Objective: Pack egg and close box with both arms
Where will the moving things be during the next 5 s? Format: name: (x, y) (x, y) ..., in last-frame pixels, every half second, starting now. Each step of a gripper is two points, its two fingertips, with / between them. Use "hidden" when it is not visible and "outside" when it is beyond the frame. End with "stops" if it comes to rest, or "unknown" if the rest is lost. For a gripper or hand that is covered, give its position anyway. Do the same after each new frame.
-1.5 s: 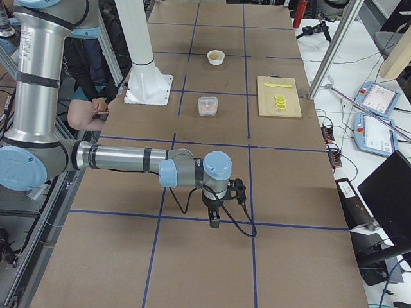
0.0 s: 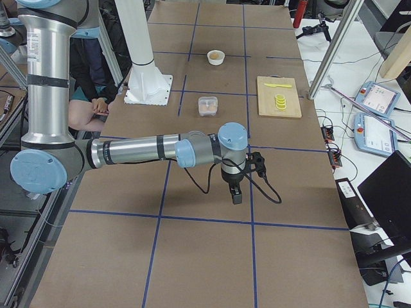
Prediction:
robot's left gripper: outside outside (251, 7)/(241, 11) (245, 22)/(234, 25) (236, 38)/(224, 41) (230, 48)/(219, 50) (228, 50)/(218, 53) (224, 53)/(216, 55) (221, 54)/(214, 56) (220, 56)/(212, 57) (218, 57)/(211, 59)
robot's right gripper: (230, 182)/(235, 202) (233, 175)/(239, 194) stops

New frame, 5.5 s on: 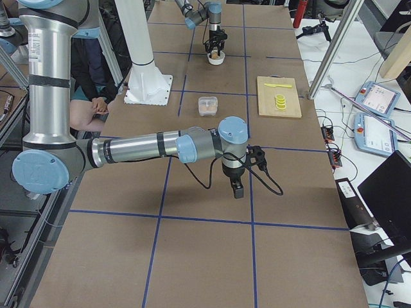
brown egg: (215, 56) (215, 55) (214, 55) (214, 52) (214, 50) (215, 52) (208, 62) (201, 73) (199, 82) (201, 86) (203, 90)
robot's left gripper: (217, 58)/(210, 60) (218, 58)/(210, 60) (217, 58)/(210, 59) (218, 55)/(210, 57) (216, 53)/(208, 54) (217, 56)/(212, 55) (212, 61)/(209, 58) (202, 77)/(200, 73) (200, 87)/(199, 83) (204, 88)/(203, 84) (207, 91)/(207, 88)

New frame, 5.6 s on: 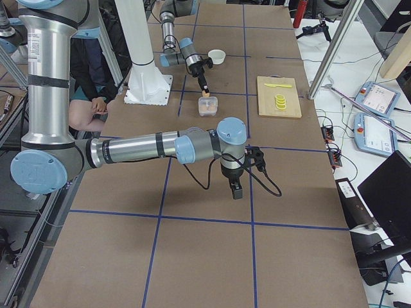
brown egg: (205, 94) (205, 95) (204, 96) (204, 98) (204, 100) stops
robot's left gripper: (207, 97)/(207, 94) (206, 98)/(206, 96) (205, 99)/(205, 97) (205, 99)/(205, 97) (205, 99)/(205, 96) (209, 95)/(207, 92) (215, 78)/(212, 77) (238, 50)/(233, 55) (250, 23)/(245, 30) (247, 4)/(244, 11) outside/(232, 1)

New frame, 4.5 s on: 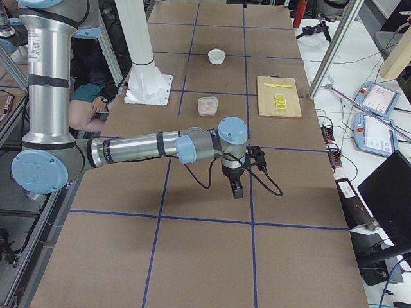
robot's left gripper: (246, 3)/(243, 10) outside/(232, 0) outside outside stops
robot's right gripper: (230, 177)/(236, 196) (230, 176)/(236, 196) (231, 164)/(234, 183) (224, 141)/(227, 157) (216, 123)/(219, 138) (214, 99)/(215, 113) (213, 92)/(213, 105) (218, 99)/(217, 112) (225, 123)/(226, 136) (230, 159)/(235, 173) (225, 200)/(233, 220)

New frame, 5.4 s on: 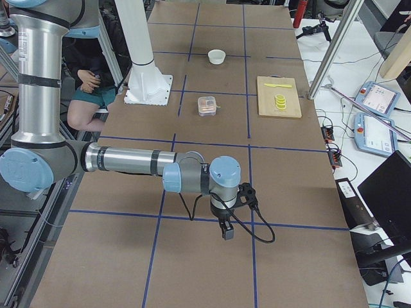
robot's right gripper: (218, 213)/(225, 235) (207, 207)/(210, 230) (202, 206)/(204, 229) (207, 205)/(209, 229) stops

